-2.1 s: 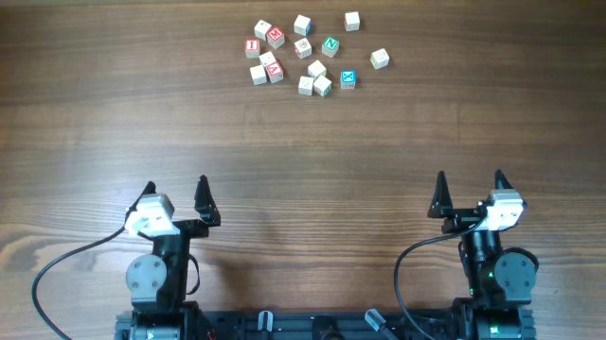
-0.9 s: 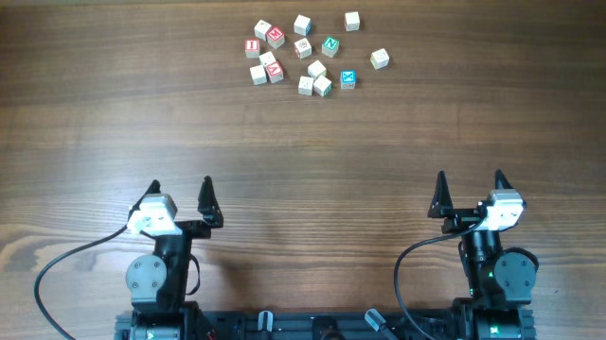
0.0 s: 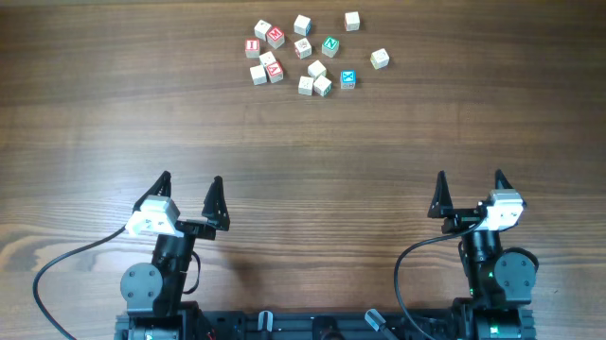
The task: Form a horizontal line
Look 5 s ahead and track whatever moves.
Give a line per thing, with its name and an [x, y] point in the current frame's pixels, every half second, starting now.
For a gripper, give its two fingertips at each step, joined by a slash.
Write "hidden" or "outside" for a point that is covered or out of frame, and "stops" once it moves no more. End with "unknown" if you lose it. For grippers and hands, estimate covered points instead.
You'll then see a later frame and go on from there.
robot's left gripper: [168, 173]/[217, 177] [171, 177]/[219, 180] [162, 172]/[213, 177] [177, 150]/[225, 156] [191, 161]/[235, 166] [194, 154]/[237, 156] [191, 125]/[233, 120] [185, 92]/[228, 87] [185, 62]/[227, 55] [206, 46]/[249, 41] [211, 39]/[252, 35]

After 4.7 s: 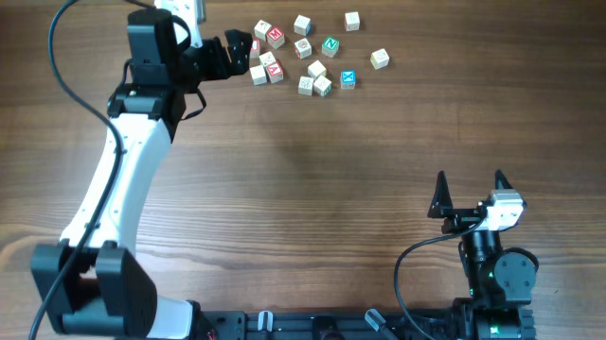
robot's left gripper: [207, 43]/[250, 39] [214, 39]/[255, 35] [233, 38]/[275, 42] [248, 57]/[280, 60] [238, 68]/[266, 63] [237, 72]/[263, 67] [238, 76]/[265, 70] [239, 73]/[266, 70] [235, 78]/[267, 74] [236, 74]/[264, 70] [235, 69]/[265, 66]

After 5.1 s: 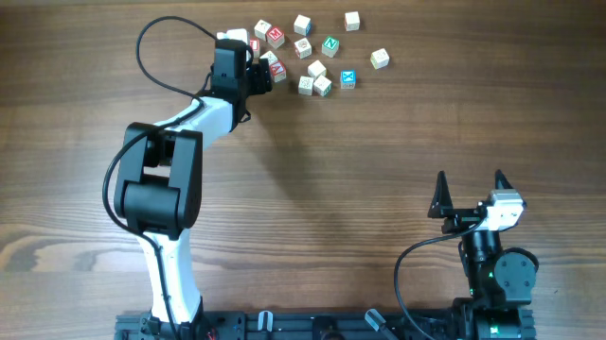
robot's left gripper: [234, 68]/[265, 66] [236, 67]/[266, 65] [243, 72]/[260, 71] [246, 70]/[255, 70] [246, 59]/[258, 59] [282, 97]/[293, 97] [287, 118]/[297, 117] [288, 124]/[299, 123] [293, 129]/[305, 129] stops

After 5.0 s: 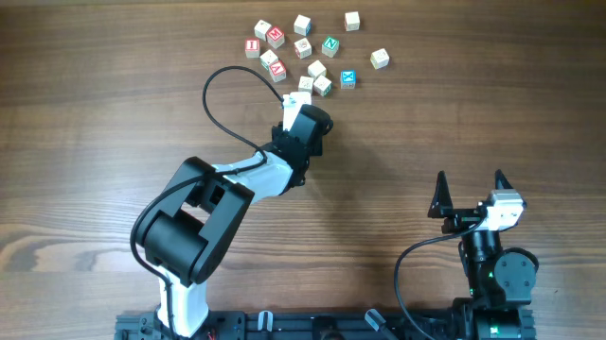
robot's left gripper: [294, 127]/[307, 127] [291, 127]/[308, 127] [280, 126]/[319, 127] [267, 67]/[316, 66] [260, 35]/[306, 34] [269, 45]/[306, 36] [282, 27]/[315, 17] [291, 40]/[321, 33] [294, 40]/[322, 32] [294, 41]/[320, 33] [292, 43]/[318, 35]

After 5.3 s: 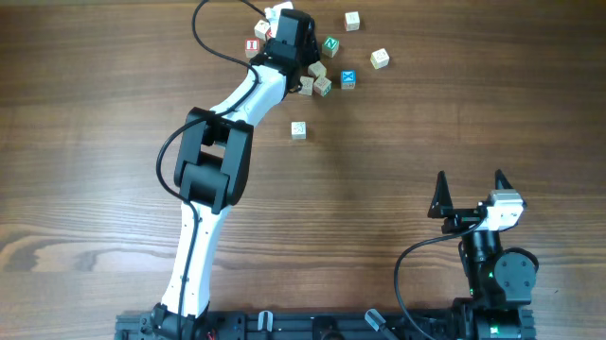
robot's left gripper: [285, 48]/[311, 41] [280, 49]/[306, 44] [288, 40]/[315, 35] [290, 50]/[314, 46] [292, 49]/[307, 46] [291, 47]/[307, 47] [288, 43]/[307, 46] [282, 44]/[303, 49] [278, 49]/[294, 48] [280, 45]/[288, 44] [284, 44]/[293, 45]

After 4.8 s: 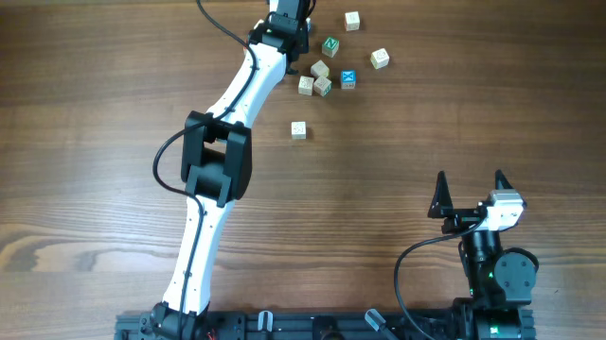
robot's left gripper: [280, 34]/[289, 34] [312, 58]/[323, 59] [331, 93]/[341, 92] [329, 123]/[338, 122] [328, 125]/[337, 125] [322, 127]/[332, 127] [321, 127]/[331, 127] [321, 127]/[331, 128] [311, 128]/[334, 128] [314, 122]/[341, 123] [337, 104]/[337, 104]

